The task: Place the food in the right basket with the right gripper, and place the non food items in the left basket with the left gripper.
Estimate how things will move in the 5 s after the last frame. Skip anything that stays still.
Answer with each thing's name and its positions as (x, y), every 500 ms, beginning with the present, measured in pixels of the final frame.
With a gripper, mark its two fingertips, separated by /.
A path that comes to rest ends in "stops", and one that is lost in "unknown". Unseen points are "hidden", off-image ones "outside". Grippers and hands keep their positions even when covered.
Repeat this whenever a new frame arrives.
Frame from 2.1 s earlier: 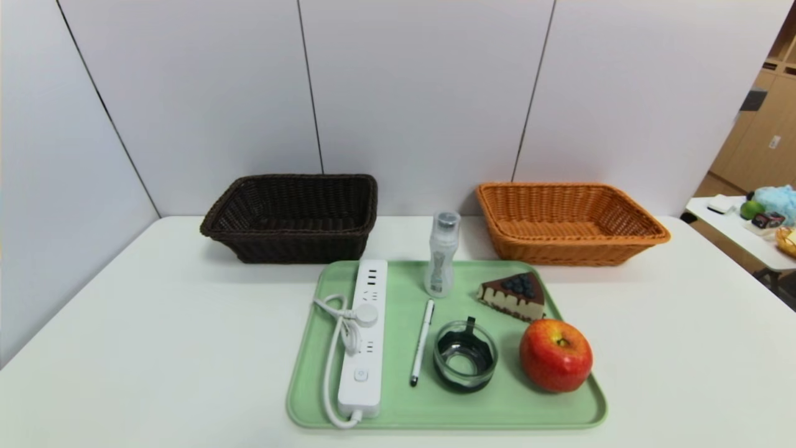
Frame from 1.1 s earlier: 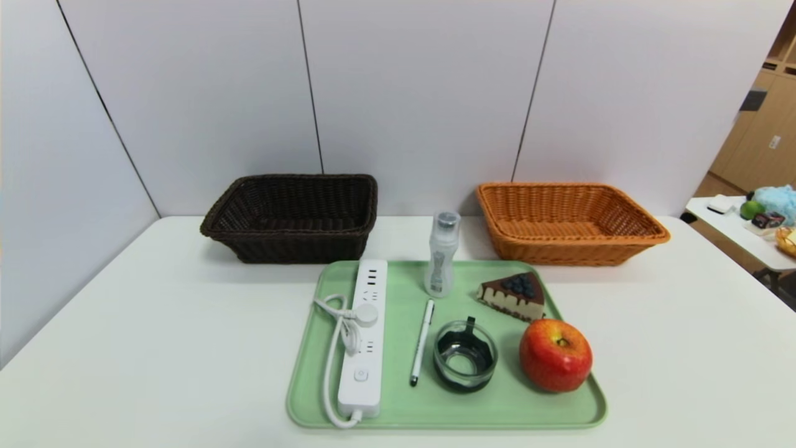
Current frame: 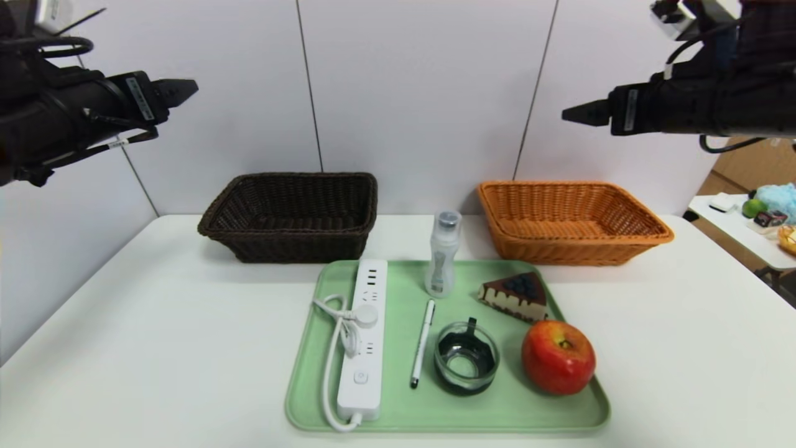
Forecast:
red apple: (556, 356) (556, 356) (556, 356) (556, 356) (556, 356) (556, 356) (558, 355) (559, 323) (560, 190) (611, 131) (607, 183)
robot's left gripper: (124, 103)/(188, 90) (141, 125)/(203, 113) (138, 134)/(201, 123) (141, 151)/(204, 142) (138, 161)/(202, 152) (135, 164)/(199, 155) (133, 169)/(198, 160) (132, 169)/(197, 160) (138, 174)/(202, 165) (141, 179)/(205, 169) (146, 186)/(208, 177)
robot's right gripper: (576, 102)/(635, 94) (537, 192)/(591, 193) (571, 285)/(629, 273) (567, 346)/(622, 322) (545, 356)/(599, 329) (527, 360)/(578, 333) (525, 355)/(564, 333) (532, 339)/(568, 319) (530, 155)/(570, 148) (592, 127)/(634, 125) (589, 177)/(625, 176)

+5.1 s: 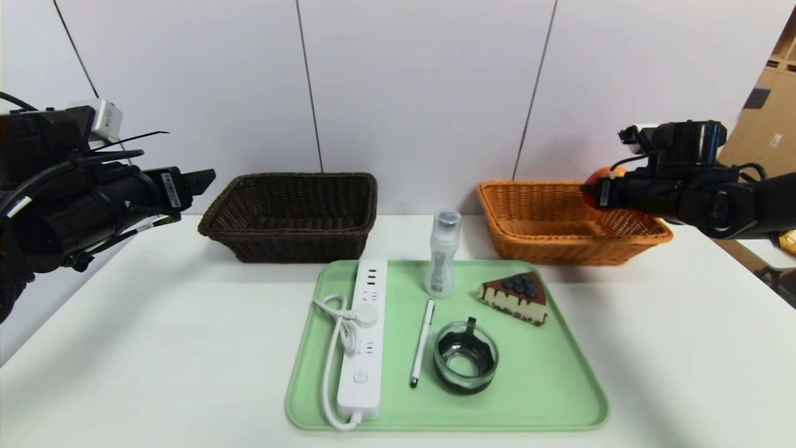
red apple: (607, 190) (599, 206) (595, 218) (596, 220) (597, 221) (597, 221) (597, 221) hidden hidden (597, 221) hidden
chocolate-topped cake slice: (515, 296) (515, 296) (515, 296) (515, 296) (515, 296) (515, 296) (515, 296) (515, 296) (515, 296) (509, 292) (508, 273)
robot's left gripper: (146, 186)/(208, 177) (147, 188)/(209, 179) (147, 188)/(209, 179) (146, 188)/(209, 179) (138, 185)/(201, 175) (138, 191)/(202, 181) (138, 192)/(202, 183) (138, 195)/(202, 185) stops
robot's right gripper: (588, 181)/(624, 181) (583, 198)/(617, 197) (576, 200)/(615, 199) (577, 191)/(623, 189) (545, 145)/(601, 147) (523, 199)/(592, 207) (515, 266)/(582, 266) (487, 285)/(546, 284) (487, 292)/(543, 291) (478, 286)/(531, 285) (495, 291)/(520, 290)

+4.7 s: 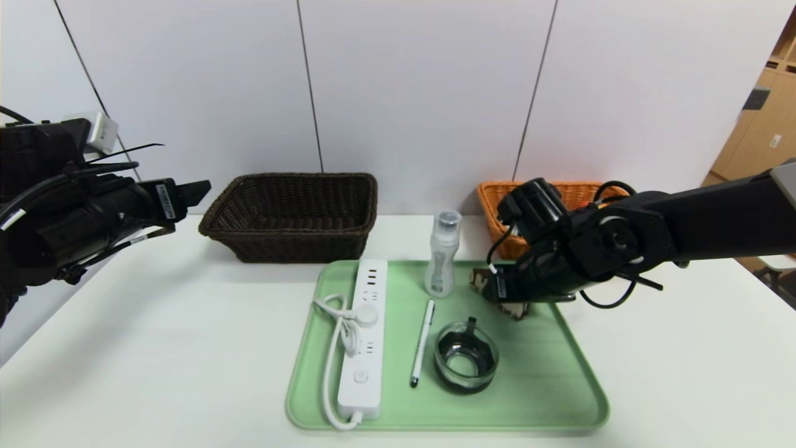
chocolate-topped cake slice: (506, 290) (508, 264) (510, 238) (521, 205) (538, 166) (538, 158) (534, 184) (529, 209) stops
robot's left gripper: (138, 197)/(202, 188) (137, 201)/(201, 192) (136, 201)/(200, 191) (137, 201)/(201, 190) (137, 205)/(200, 194) (138, 210)/(202, 199) stops
robot's right gripper: (486, 288)/(525, 286) (496, 292)/(521, 291) (501, 274)/(528, 272) (538, 125)/(564, 127) (553, 147)/(578, 144) (538, 148)/(561, 145) (533, 188)/(554, 187) (529, 207)/(549, 205) (526, 213)/(546, 211) (519, 208)/(552, 205) (531, 197)/(575, 192)

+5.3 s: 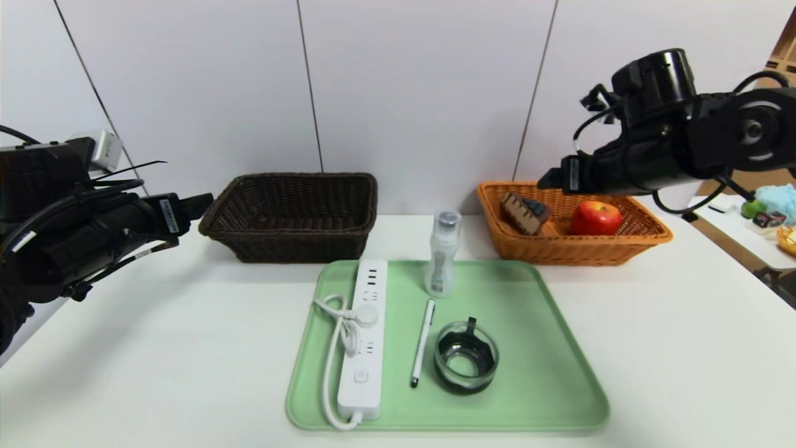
glass cup with dark handle: (465, 356) (465, 356) (465, 356) (465, 356) (464, 354) (455, 339) (452, 334) (452, 333) (453, 331) (457, 324) (461, 306)
robot's left gripper: (143, 211)/(205, 201) (142, 212)/(204, 201) (142, 220)/(204, 209) (137, 224)/(201, 213) (138, 224)/(201, 213) (143, 219)/(205, 209) (145, 222)/(207, 212) (145, 226)/(207, 216) stops
robot's right gripper: (545, 179)/(598, 179) (536, 225)/(591, 221) (564, 329)/(608, 300) (548, 324)/(593, 290) (505, 390)/(535, 339) (475, 367)/(504, 319) (453, 365)/(481, 316) (442, 353)/(471, 306) (436, 348)/(466, 302) (440, 339)/(461, 307) (443, 322)/(466, 291)

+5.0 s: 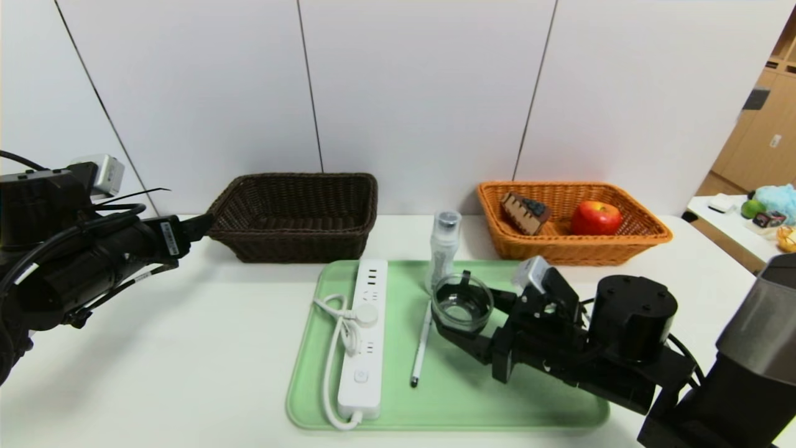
glass cup with dark handle: (461, 306) (416, 251) (370, 196) (332, 157) (326, 182) (321, 206) (327, 210) (315, 221) (276, 222) stops
robot's left gripper: (143, 231)/(206, 220) (143, 231)/(206, 220) (142, 233)/(204, 222) (140, 233)/(203, 222) (137, 238)/(201, 227) (138, 244)/(202, 233) (140, 247)/(203, 236) (142, 248)/(204, 237) (142, 248)/(204, 237) (142, 248)/(204, 237) (140, 236)/(203, 225)
robot's right gripper: (443, 322)/(466, 291) (449, 218)/(478, 190) (368, 81)/(414, 75) (304, 147)/(354, 138) (300, 168)/(344, 158) (302, 199)/(342, 189) (309, 207)/(346, 196) (305, 208)/(349, 194) (299, 197)/(350, 180) (285, 113)/(355, 100) (397, 39)/(471, 28)

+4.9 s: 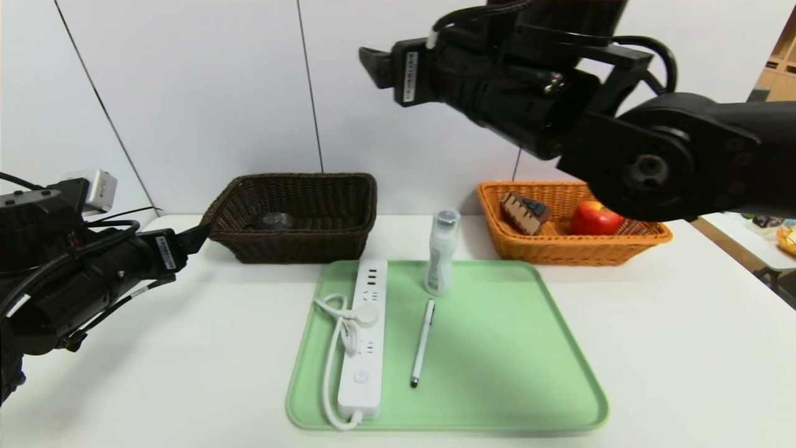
small white bottle: (442, 254) (442, 254) (442, 254) (442, 254) (442, 254) (442, 254) (442, 244) (429, 185) (388, 95) (371, 126) (355, 157)
robot's left gripper: (141, 241)/(203, 230) (160, 226)/(220, 217) (171, 229)/(231, 221) (172, 230)/(231, 223) (170, 230)/(230, 222) (169, 229)/(229, 221) (169, 231)/(229, 224) (170, 232)/(229, 224) (167, 229)/(227, 221) (166, 235)/(227, 227) (167, 237)/(227, 229)
robot's right gripper: (356, 36)/(432, 28) (513, 97)/(581, 80) (507, 260)/(559, 228) (437, 275)/(484, 244) (411, 245)/(455, 222) (415, 246)/(446, 231) (418, 239)/(434, 231) (400, 174)/(419, 166) (347, 101)/(370, 98) (318, 145)/(340, 140) (319, 170)/(339, 164)

